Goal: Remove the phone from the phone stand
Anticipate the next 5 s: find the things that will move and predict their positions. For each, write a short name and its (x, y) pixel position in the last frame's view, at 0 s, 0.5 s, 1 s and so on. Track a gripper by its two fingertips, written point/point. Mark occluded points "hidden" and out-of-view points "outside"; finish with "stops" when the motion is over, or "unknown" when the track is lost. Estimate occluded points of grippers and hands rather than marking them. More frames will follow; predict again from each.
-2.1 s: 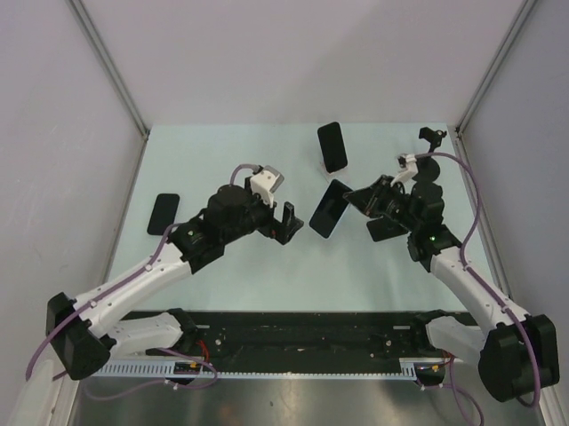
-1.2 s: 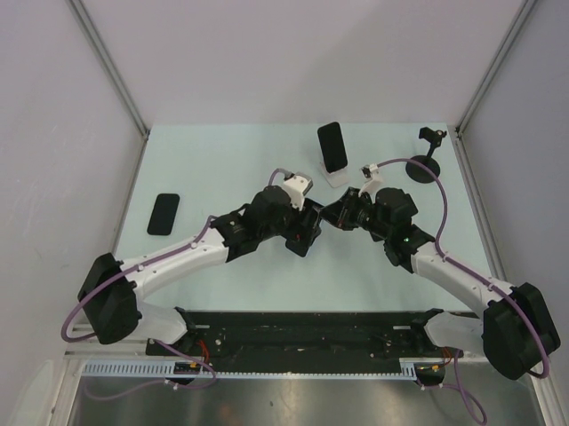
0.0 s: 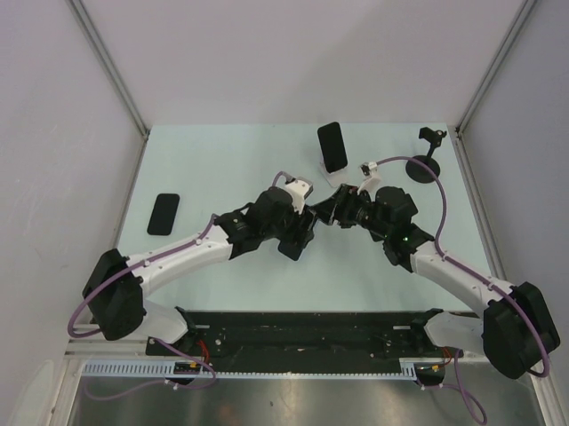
phone with light blue edge: (298, 233) (253, 222) (206, 221) (190, 221) (189, 219) (189, 217) (189, 217) (189, 217) (189, 217) hidden hidden
robot's left gripper: (290, 222)/(312, 234) (240, 209)/(263, 216) (193, 215)/(216, 216) (179, 221)/(201, 222) (180, 217)/(202, 218) (180, 215)/(202, 216) (180, 215)/(202, 216) (178, 214)/(202, 215) (177, 201)/(204, 202) (227, 187)/(254, 197) (219, 195)/(248, 208)
robot's right gripper: (309, 207)/(323, 208) (332, 204)/(354, 204) (343, 210)/(368, 208) (347, 209)/(372, 207) (347, 210)/(372, 208) (347, 210)/(371, 208) (346, 210)/(371, 208) (347, 210)/(371, 208) (355, 206)/(379, 205) (387, 203)/(417, 212) (387, 216)/(412, 230)

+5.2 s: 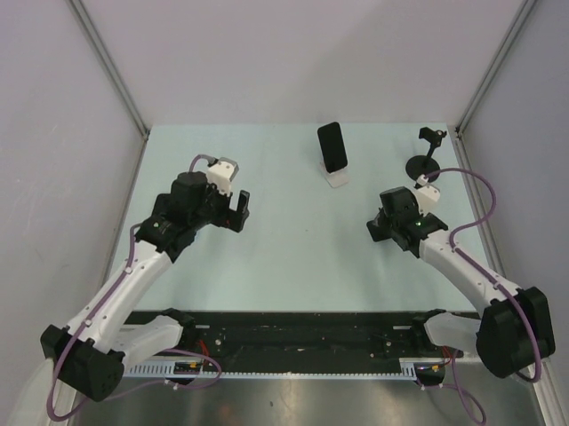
black folding phone stand: (394, 218) (392, 217) (393, 214) (430, 203) (445, 192) (449, 187) stops
robot's right gripper: (385, 219)/(406, 232) (384, 222)/(395, 230) (393, 225)/(394, 225) (433, 213)/(435, 214) (450, 203)/(453, 204) (452, 198)/(455, 199) (449, 194)/(451, 195) (440, 190)/(457, 201) (431, 156)/(462, 167) (347, 146)/(374, 138) (323, 144)/(348, 135)

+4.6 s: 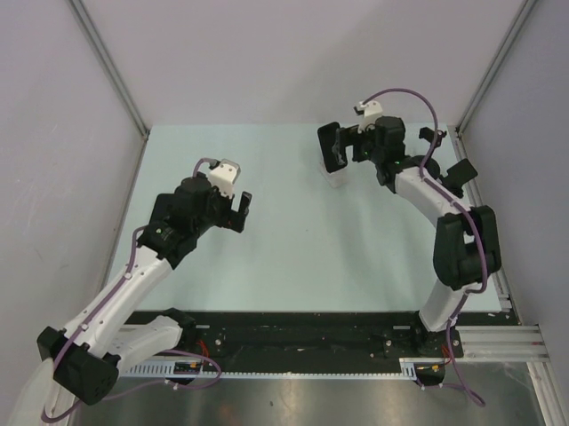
black phone: (333, 146) (333, 146) (333, 147) (335, 147) (337, 147) (337, 147) (338, 149) (340, 152) (342, 158) (336, 191) (331, 208)
robot's left gripper: (217, 197)/(247, 210) (219, 199)/(249, 213) (221, 200)/(250, 214) (222, 201)/(251, 214) (223, 201)/(252, 215) (224, 202)/(253, 216) (226, 203)/(254, 217) (234, 206)/(261, 220) (259, 204)/(285, 216) (289, 203)/(311, 217) (316, 210)/(328, 222)
robot's right gripper: (335, 148)/(361, 139) (322, 144)/(348, 135) (316, 140)/(341, 131) (317, 142)/(341, 132) (328, 146)/(350, 133) (321, 149)/(340, 135) (327, 150)/(345, 138) (331, 150)/(353, 145) (335, 147)/(359, 150) (331, 178)/(350, 185) (330, 190)/(346, 197)

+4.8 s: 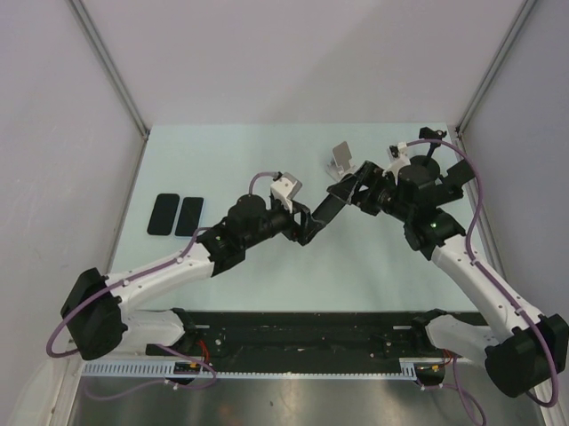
black phone: (330, 207) (332, 209) (306, 202) (247, 204) (229, 209) (224, 214) (220, 219) (220, 219) (215, 219) stops
robot's left gripper: (306, 207)/(325, 223) (323, 217)/(324, 218) (301, 215)/(302, 216) (240, 218)/(242, 218) (218, 225)/(220, 224) (208, 228)/(219, 221) (206, 221)/(232, 215) (209, 226)/(236, 229) (201, 226)/(228, 229) (200, 223)/(227, 225) (208, 207)/(234, 209)
robot's right gripper: (330, 188)/(347, 196) (330, 192)/(346, 200) (349, 185)/(369, 191) (370, 190)/(396, 195) (372, 194)/(399, 196) (371, 196)/(398, 198) (371, 197)/(398, 198) (372, 198)/(400, 200) stops

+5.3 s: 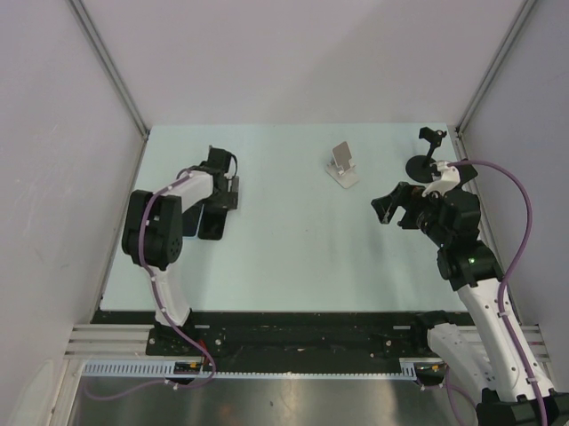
white phone stand: (342, 165) (342, 165) (342, 165) (342, 165) (342, 165) (343, 166) (353, 163) (375, 155) (383, 152) (387, 151) (392, 150)
robot's left gripper: (201, 207)/(227, 208) (196, 205)/(224, 205) (221, 184)/(250, 190) (218, 193)/(247, 204) (220, 192)/(249, 204) (223, 193)/(252, 206) (221, 192)/(251, 205) stops
robot's right gripper: (374, 201)/(402, 202) (371, 200)/(399, 202) (355, 196)/(382, 192) (343, 172)/(366, 162) (330, 156)/(352, 143) (328, 158)/(348, 147) (340, 162)/(358, 155) (378, 136)/(400, 138) (384, 139)/(403, 145) (393, 134)/(411, 141) (389, 132)/(410, 142)

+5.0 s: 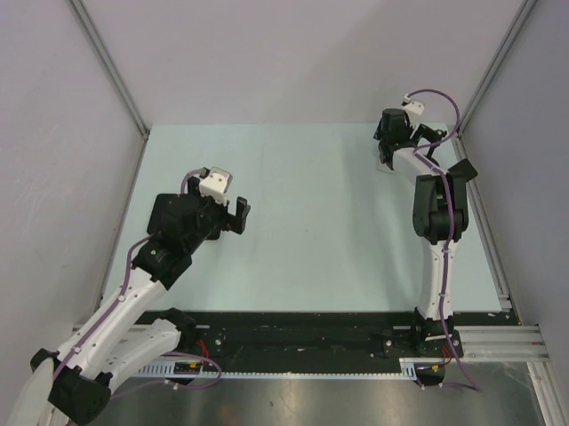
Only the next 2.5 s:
robot's left gripper: (218, 192)/(249, 206) (212, 190)/(244, 203) (175, 193)/(212, 194) (135, 210)/(172, 201) (135, 222)/(169, 212) (137, 218)/(172, 209)
robot's right gripper: (388, 132)/(410, 141) (374, 121)/(401, 130) (405, 116)/(439, 130) (453, 176)/(489, 193) (456, 212)/(492, 229) (460, 213)/(495, 231)

